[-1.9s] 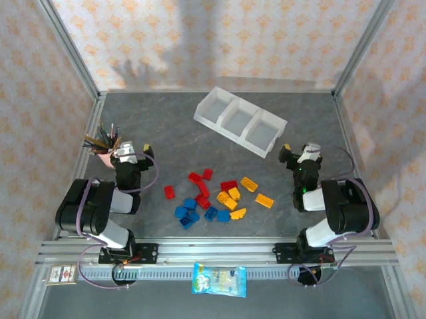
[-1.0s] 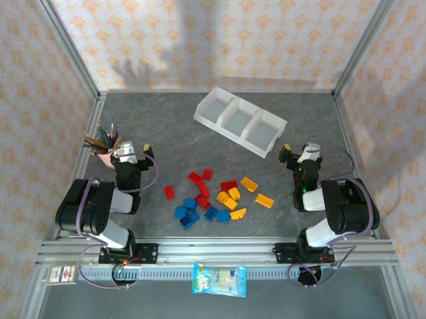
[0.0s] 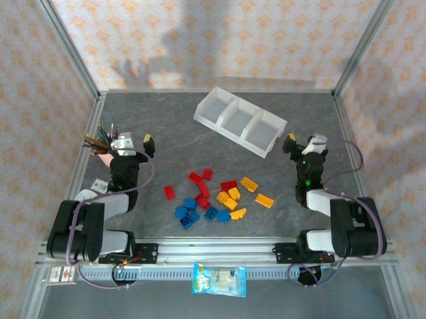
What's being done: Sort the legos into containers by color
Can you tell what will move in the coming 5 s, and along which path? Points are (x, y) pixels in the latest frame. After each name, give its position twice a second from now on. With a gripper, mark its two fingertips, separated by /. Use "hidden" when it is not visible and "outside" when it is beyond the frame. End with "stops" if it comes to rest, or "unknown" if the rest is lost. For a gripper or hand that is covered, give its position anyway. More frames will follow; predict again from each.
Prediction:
robot's left gripper: (121, 138)/(146, 135) (128, 134)/(146, 126) (166, 157)/(184, 149) (182, 176)/(203, 171) (185, 179)/(204, 179) (180, 175)/(197, 176) (184, 174)/(194, 174) (189, 141)/(199, 141) (201, 110)/(211, 108) (204, 110)/(214, 108) (200, 113)/(210, 111)
robot's right gripper: (293, 135)/(316, 142) (292, 130)/(309, 143) (253, 143)/(272, 151) (228, 165)/(249, 169) (228, 167)/(249, 171) (228, 167)/(249, 171) (228, 167)/(248, 171) (233, 151)/(253, 157) (241, 140)/(261, 149) stops

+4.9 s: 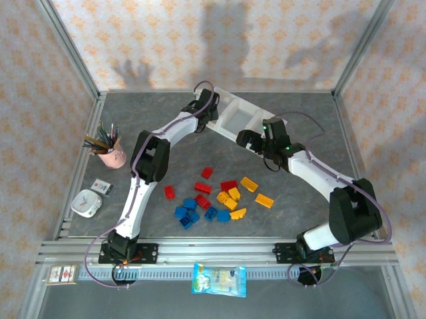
small red lego brick: (207, 173) (207, 173) (207, 173) (207, 173) hidden hidden hidden hidden hidden hidden (212, 116)
robot's left gripper: (201, 113)/(211, 111) (196, 117)/(207, 116) (194, 116)/(205, 114) (195, 109)/(208, 106) (193, 132)/(209, 131) (197, 164)/(211, 167) (200, 169)/(211, 172) (201, 169)/(208, 171) (200, 132)/(206, 132) (204, 107)/(210, 106) (200, 109)/(212, 108)
robot's right gripper: (241, 138)/(260, 146) (241, 138)/(260, 146) (241, 138)/(260, 146) (240, 136)/(259, 144) (230, 146)/(250, 150) (236, 165)/(256, 169) (237, 165)/(257, 169) (238, 163)/(258, 167) (238, 150)/(258, 156) (239, 140)/(258, 147) (238, 138)/(258, 144)

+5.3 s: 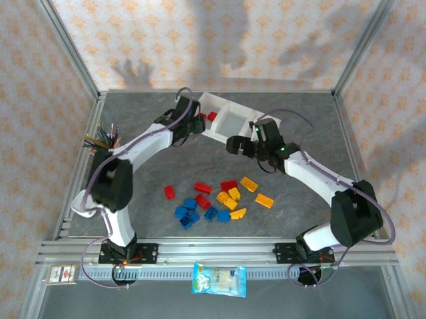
small red lego brick: (169, 193) (169, 193) (169, 193) hidden hidden hidden hidden hidden (206, 124) stops
robot's left gripper: (186, 123)/(200, 122) (164, 162)/(180, 160) (157, 189)/(173, 185) (164, 192)/(174, 190) (167, 185)/(174, 184) (186, 133)/(193, 131) (201, 107)/(208, 106) (197, 108)/(210, 106) (186, 135)/(202, 136) (179, 170)/(198, 173) (188, 182)/(208, 187)
robot's right gripper: (230, 145)/(250, 148) (210, 162)/(230, 160) (202, 174)/(222, 171) (202, 176)/(222, 173) (206, 171)/(226, 170) (227, 145)/(246, 150) (233, 141)/(252, 147) (233, 138)/(253, 143) (224, 151)/(244, 151) (223, 175)/(243, 173) (227, 175)/(247, 173)

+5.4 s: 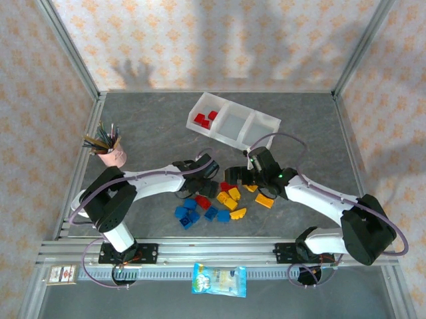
robot's left gripper: (194, 185)/(212, 190) (197, 184)/(210, 188) (195, 127)/(209, 127) (198, 112)/(211, 111) (197, 106)/(214, 103) (197, 131)/(216, 133) (212, 164)/(229, 171) (217, 176)/(236, 180) (220, 181)/(239, 183) stops
robot's right gripper: (228, 175)/(248, 173) (231, 170)/(251, 171) (239, 153)/(258, 157) (237, 142)/(257, 148) (237, 140)/(256, 146) (242, 150)/(262, 155) (249, 164)/(268, 171) (251, 166)/(271, 173) stops

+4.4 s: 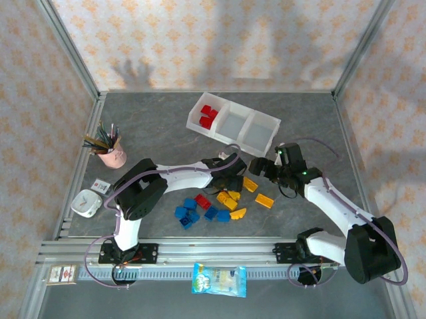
wide red lego brick: hidden hidden hidden (197, 143) (173, 170) hidden hidden hidden hidden hidden hidden
robot's left gripper: (220, 182)/(237, 184) (221, 181)/(236, 183) (214, 170)/(229, 170) (201, 114)/(216, 111) (191, 127)/(207, 124) (160, 166)/(183, 163) (160, 175)/(182, 172) (166, 173)/(180, 171) (177, 145)/(190, 143) (195, 110)/(209, 107) (194, 107)/(212, 103)
robot's right gripper: (252, 167)/(272, 175) (252, 167)/(271, 175) (250, 163)/(268, 170) (242, 146)/(260, 153) (240, 144)/(258, 151) (227, 158)/(246, 163) (225, 161)/(244, 165) (225, 161)/(244, 165) (232, 151)/(250, 157) (238, 141)/(256, 148) (238, 139)/(256, 146)

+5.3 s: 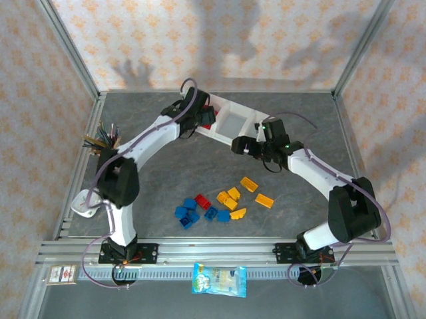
robot's left gripper: (189, 118)/(208, 114) (186, 164)/(207, 162) (192, 188)/(212, 185) (201, 200)/(219, 197) (198, 204)/(215, 201) (202, 190)/(217, 188) (194, 190)/(210, 186) (199, 188)/(213, 185) (203, 186)/(213, 184) (201, 178)/(209, 176) (195, 112)/(202, 110)
robot's right gripper: (234, 147)/(253, 152) (227, 165)/(247, 166) (231, 173)/(251, 173) (237, 171)/(256, 173) (236, 171)/(256, 173) (237, 170)/(256, 172) (237, 170)/(256, 173) (237, 170)/(256, 173) (237, 170)/(256, 173) (237, 168)/(255, 171) (237, 147)/(255, 153)

